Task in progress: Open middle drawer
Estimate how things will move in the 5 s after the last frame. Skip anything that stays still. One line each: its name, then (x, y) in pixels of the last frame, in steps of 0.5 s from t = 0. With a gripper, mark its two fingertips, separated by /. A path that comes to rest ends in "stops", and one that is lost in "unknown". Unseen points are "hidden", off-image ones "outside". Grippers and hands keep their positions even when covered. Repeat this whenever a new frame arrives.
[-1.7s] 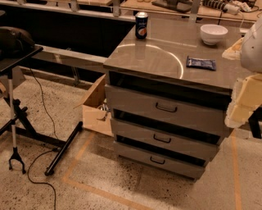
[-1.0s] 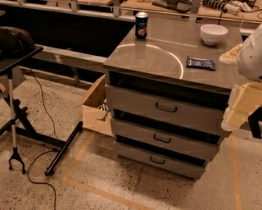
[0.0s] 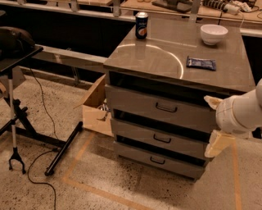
robot gripper: (204, 98)/(206, 155) (204, 99)/(204, 156) (205, 111)/(205, 164) (204, 124)/(205, 173) (199, 134)/(201, 180) (198, 135)/(199, 179) (197, 136)/(197, 178) (195, 135)/(194, 176) (192, 133)/(190, 172) (188, 131)/(186, 169) (185, 132)/(183, 168)

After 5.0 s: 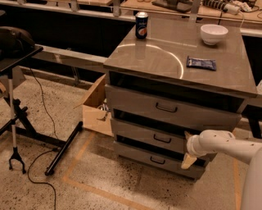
robot gripper: (185, 132)/(183, 168) (184, 134)/(181, 161) (184, 138)/(182, 155) (184, 140)/(183, 152) (184, 141)/(183, 151) (185, 141)/(183, 154) (186, 140)/(184, 164) (194, 143)/(193, 162) (201, 145)/(200, 158) (202, 146)/(201, 154) (197, 145)/(197, 150)

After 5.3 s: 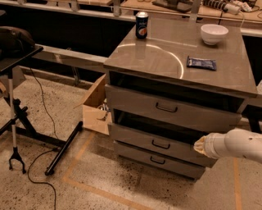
grey drawer with black handle: (163, 139) (163, 139) (163, 139) (163, 139) (163, 139) (163, 140) (163, 141) (162, 145) (161, 150) (160, 152) (160, 153)
robot gripper: (194, 144)/(194, 148) (192, 141)/(192, 144) (192, 138)/(191, 141) (190, 139)/(190, 142) (189, 140)/(188, 143) (187, 141)/(187, 144) (186, 142)/(186, 145) (188, 149)/(188, 153) (192, 159)/(192, 162) (191, 165)/(191, 168) (190, 164)/(190, 168)

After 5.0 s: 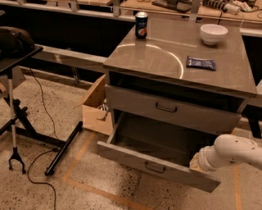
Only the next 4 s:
grey drawer with black handle: (160, 153) (160, 153) (160, 153) (160, 153) (160, 153) (159, 155) (158, 158) (158, 162) (157, 162)
robot gripper: (190, 164)/(190, 168) (186, 156)/(186, 160) (182, 152)/(182, 156) (180, 153)/(180, 157) (178, 158)/(179, 162) (180, 165)/(181, 168) (182, 173)/(183, 176) (184, 180)/(185, 183) (185, 182)/(187, 185)

